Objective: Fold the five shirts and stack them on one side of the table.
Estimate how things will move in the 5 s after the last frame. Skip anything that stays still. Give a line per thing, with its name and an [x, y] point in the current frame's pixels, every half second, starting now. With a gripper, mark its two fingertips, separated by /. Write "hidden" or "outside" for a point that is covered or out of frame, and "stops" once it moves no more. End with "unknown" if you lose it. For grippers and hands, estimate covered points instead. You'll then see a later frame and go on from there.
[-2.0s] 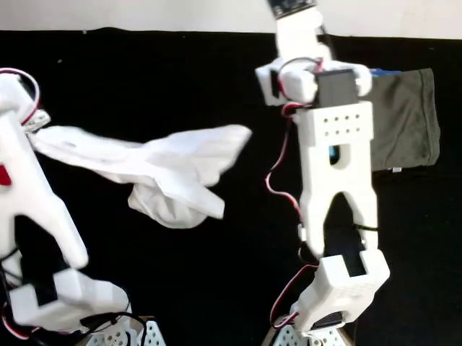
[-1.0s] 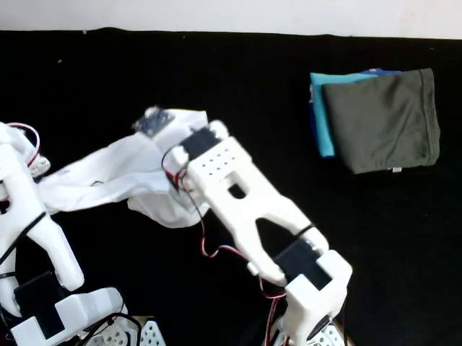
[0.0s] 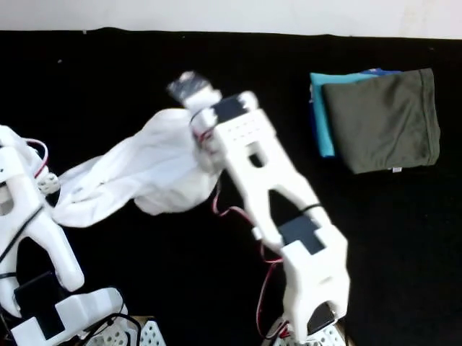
white printed T-shirt: [147, 171] [157, 182] [148, 178] [139, 175] [137, 174] [138, 175] [136, 175] [133, 175] [129, 175] [118, 173] [115, 175]
left gripper: [58, 209]/[47, 213] [66, 189]/[42, 197] [66, 185]/[44, 193] [66, 182]/[46, 188] [69, 186]/[42, 186] [69, 191]/[37, 184] [61, 186]/[34, 180] [48, 176]/[29, 174] [31, 164]/[22, 166] [13, 140]/[9, 145] [14, 147]/[7, 152]
right gripper: [216, 167]/[221, 164] [266, 131]/[272, 128] [267, 135]/[279, 131] [269, 140]/[285, 134] [270, 141]/[289, 134] [271, 141]/[289, 134] [271, 141]/[289, 134] [270, 143]/[289, 137] [270, 147]/[288, 141] stops

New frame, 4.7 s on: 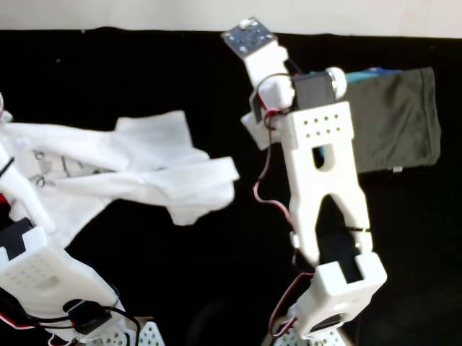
white printed T-shirt: [112, 172] [117, 177] [117, 185] [115, 191] [112, 195] [112, 196] [112, 197] [109, 198] [105, 200] [100, 201] [123, 205]
left gripper: [6, 128]/[1, 133] [19, 160]/[10, 165] outside outside outside outside [35, 267]/[14, 265] [28, 270]/[12, 269] [19, 273]/[8, 274] [10, 277]/[4, 279] [23, 267]/[18, 270]
right gripper: [269, 149]/[288, 143] [269, 149]/[288, 143] [269, 149]/[288, 143] [266, 151]/[285, 144] [262, 153]/[282, 145] [262, 153]/[282, 145] [262, 153]/[282, 145] [235, 159]/[251, 152] [201, 167]/[213, 161] [167, 175]/[174, 170] [194, 191]/[201, 186]

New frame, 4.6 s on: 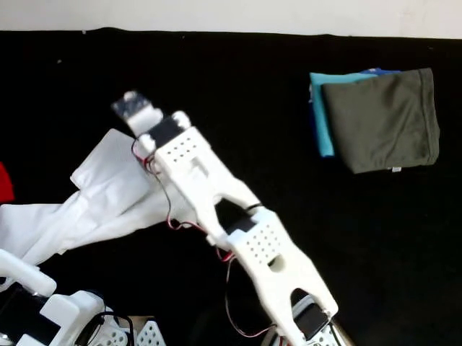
white printed T-shirt: [100, 201] [129, 206] [158, 210] [183, 216] [191, 221] [191, 221] [191, 221] [187, 211] [179, 178] [176, 136] [178, 116]
left gripper: [9, 278]/[4, 280] [26, 264]/[22, 268] [44, 251]/[40, 255] [58, 241]/[54, 244] [58, 241]/[53, 245] [54, 241]/[50, 245] [54, 241]/[50, 245] [55, 222]/[50, 226] [44, 172]/[40, 176] [19, 126]/[14, 131] [8, 112]/[4, 118]
right gripper: [160, 177]/[167, 172] [203, 194]/[209, 190] [245, 212]/[251, 209] [277, 219]/[287, 215] [247, 184]/[270, 175] [159, 163]/[176, 151] [151, 170]/[162, 161] [181, 138]/[187, 134] [227, 74]/[233, 71] [249, 13]/[256, 10] [273, 0]/[282, 0]

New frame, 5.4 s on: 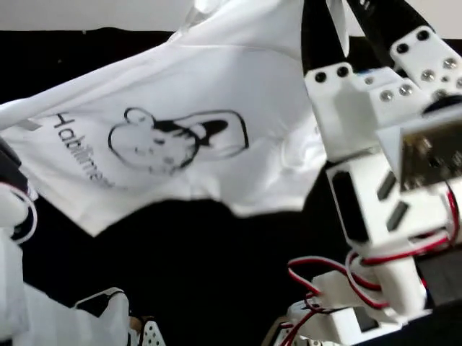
white printed T-shirt: [184, 121] [200, 149] [217, 177] [186, 167] [173, 155] [177, 174] [182, 192] [185, 207] [185, 210] stops
left gripper: [0, 132]/[0, 139] [1, 151]/[0, 157] [3, 170]/[0, 174] [40, 147]/[35, 151] [35, 113]/[30, 118] [52, 154]/[47, 158] [69, 194]/[64, 198] [81, 224]/[76, 228] [77, 215]/[68, 219] [73, 206]/[60, 211] [72, 198]/[58, 203]
right gripper: [315, 0]/[326, 0] [335, 23]/[351, 25] [356, 45]/[375, 50] [250, 32]/[258, 30] [232, 24]/[240, 21] [246, 88]/[253, 85] [259, 152]/[267, 149] [270, 203]/[278, 199] [268, 199]/[281, 195] [267, 196]/[284, 190] [262, 185]/[280, 179]

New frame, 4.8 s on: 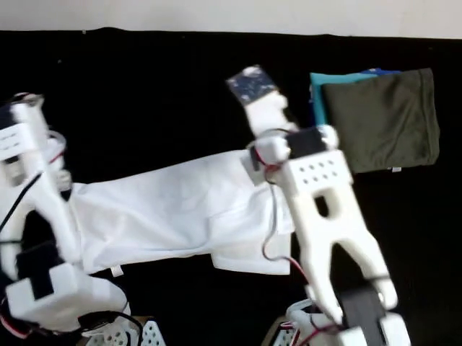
white printed T-shirt: [186, 213] [182, 208] [180, 204] [179, 203] [179, 203] [179, 204] [179, 205] stops
left gripper: [71, 200]/[55, 205] [74, 195]/[62, 199] [70, 188]/[58, 192] [58, 181]/[42, 185] [73, 216]/[60, 221] [86, 236]/[76, 239] [86, 239]/[79, 241] [86, 239]/[79, 241] [86, 239]/[79, 241] [81, 226]/[73, 229] [72, 196]/[64, 200]
right gripper: [266, 194]/[285, 187] [258, 172]/[272, 167] [256, 151]/[269, 148] [263, 132]/[280, 129] [262, 153]/[278, 149] [248, 199]/[259, 195] [244, 228]/[250, 224] [242, 241]/[249, 237] [227, 242]/[234, 238] [235, 233]/[243, 228] [256, 178]/[265, 174]

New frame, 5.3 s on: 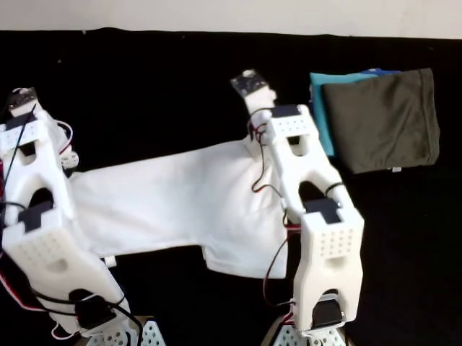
white printed T-shirt: [182, 204] [183, 201] [183, 198] [183, 198] [182, 197] [182, 197] [182, 197] [182, 198] [181, 199] [172, 192] [167, 188]
left gripper: [71, 179]/[64, 182] [59, 172]/[49, 177] [47, 165]/[34, 171] [63, 199]/[48, 204] [84, 240]/[72, 246] [86, 243]/[76, 248] [87, 246]/[79, 250] stops
right gripper: [261, 161]/[268, 159] [266, 155]/[276, 152] [272, 149]/[284, 146] [266, 166]/[281, 161] [243, 220]/[262, 209] [244, 240]/[261, 229] [244, 261]/[260, 248] [248, 276]/[261, 265] [261, 263]/[266, 258] [261, 209]/[267, 206] [246, 179]/[253, 175]

